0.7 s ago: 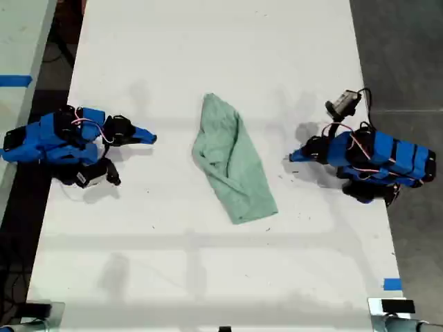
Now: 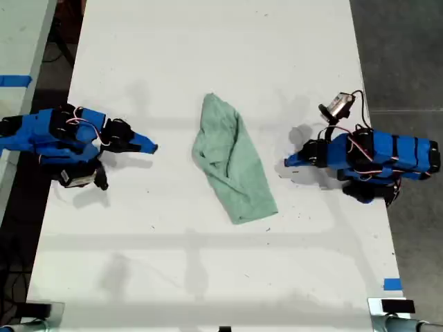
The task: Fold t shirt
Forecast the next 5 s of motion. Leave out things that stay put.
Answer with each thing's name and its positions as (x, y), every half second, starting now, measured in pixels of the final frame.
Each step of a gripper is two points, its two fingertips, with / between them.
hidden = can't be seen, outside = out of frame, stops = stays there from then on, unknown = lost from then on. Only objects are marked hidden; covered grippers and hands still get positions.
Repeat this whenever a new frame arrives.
green cloth: (232, 163) (232, 163) (232, 163) (232, 163) (229, 164) (222, 170) (221, 169) (225, 150) (224, 142) (204, 107) (198, 100)
robot's left gripper: (156, 151)/(156, 150) (208, 202)/(222, 205) (227, 214)/(238, 214) (233, 213)/(233, 213) (233, 213)/(233, 213) (211, 222)/(211, 222) (202, 211)/(202, 211) (218, 145)/(218, 145) (223, 114)/(228, 111) (181, 48)/(181, 48) (192, 69)/(193, 69)
robot's right gripper: (287, 162)/(288, 162) (261, 189)/(272, 188) (263, 196)/(275, 194) (264, 200)/(271, 199) (269, 203)/(278, 202) (232, 226)/(234, 225) (228, 211)/(230, 210) (225, 141)/(227, 141) (251, 118)/(262, 121) (291, 91)/(297, 96) (288, 100)/(289, 101)

